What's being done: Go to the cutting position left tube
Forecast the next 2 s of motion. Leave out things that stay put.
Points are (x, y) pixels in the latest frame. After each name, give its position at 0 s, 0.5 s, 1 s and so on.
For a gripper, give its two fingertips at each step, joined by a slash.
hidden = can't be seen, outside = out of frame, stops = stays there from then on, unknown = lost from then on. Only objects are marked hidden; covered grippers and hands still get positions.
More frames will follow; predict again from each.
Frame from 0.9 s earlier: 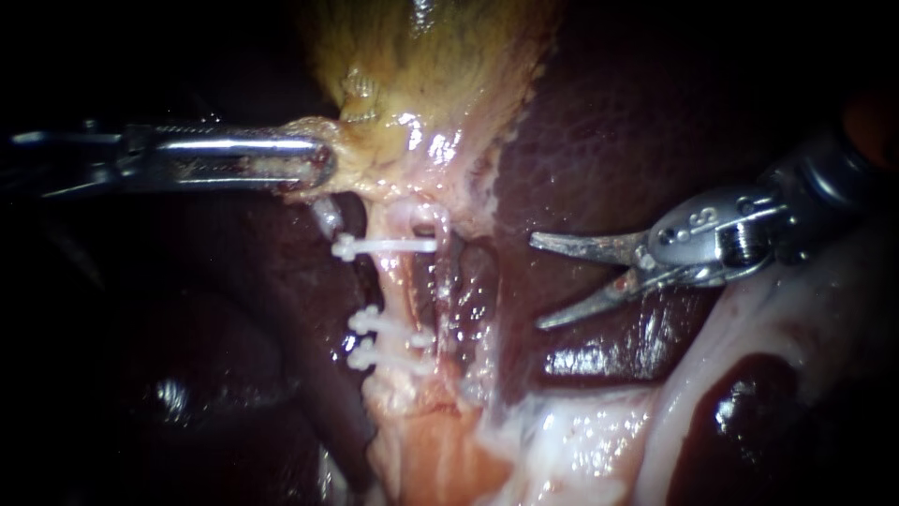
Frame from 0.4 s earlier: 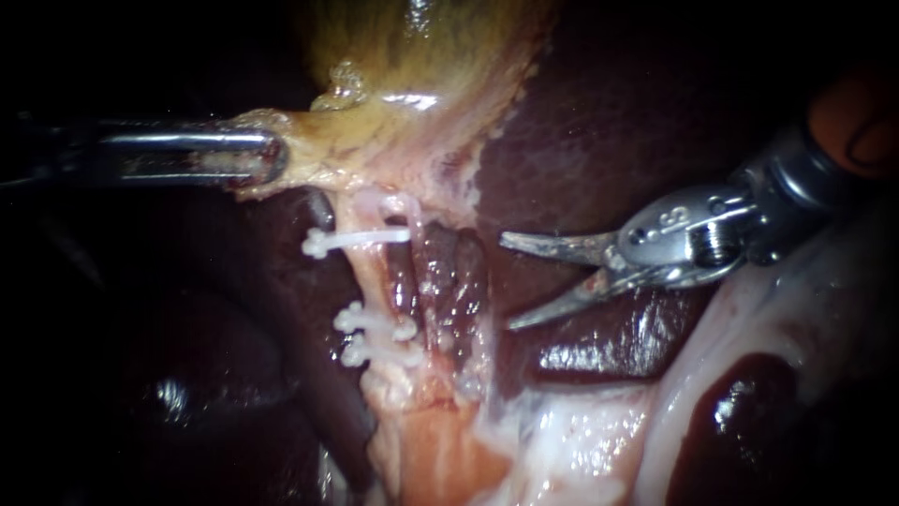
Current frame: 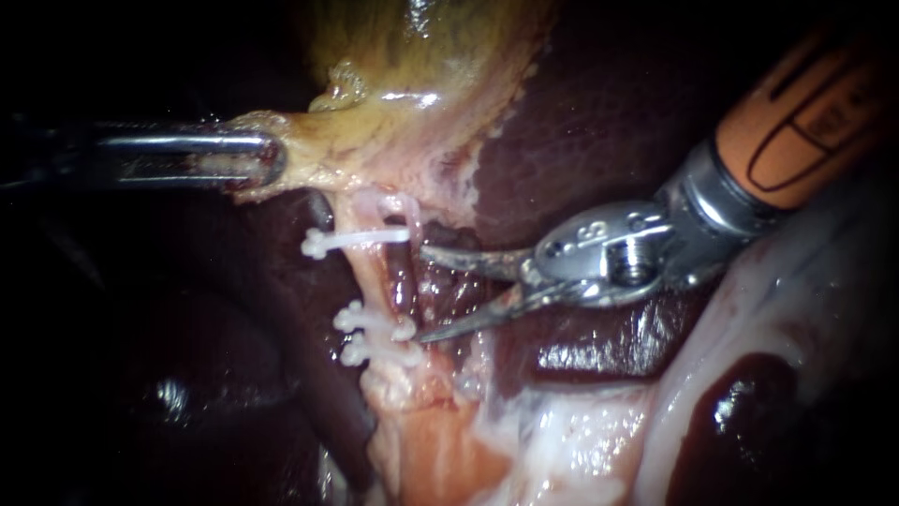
pale duct with white clips: (374, 294) (374, 294) (374, 294) (355, 302) (345, 307)
right gripper: (420, 253)/(417, 339) (386, 257)/(377, 333) (362, 260)/(332, 309) (293, 275)/(286, 338) (261, 282)/(264, 353)

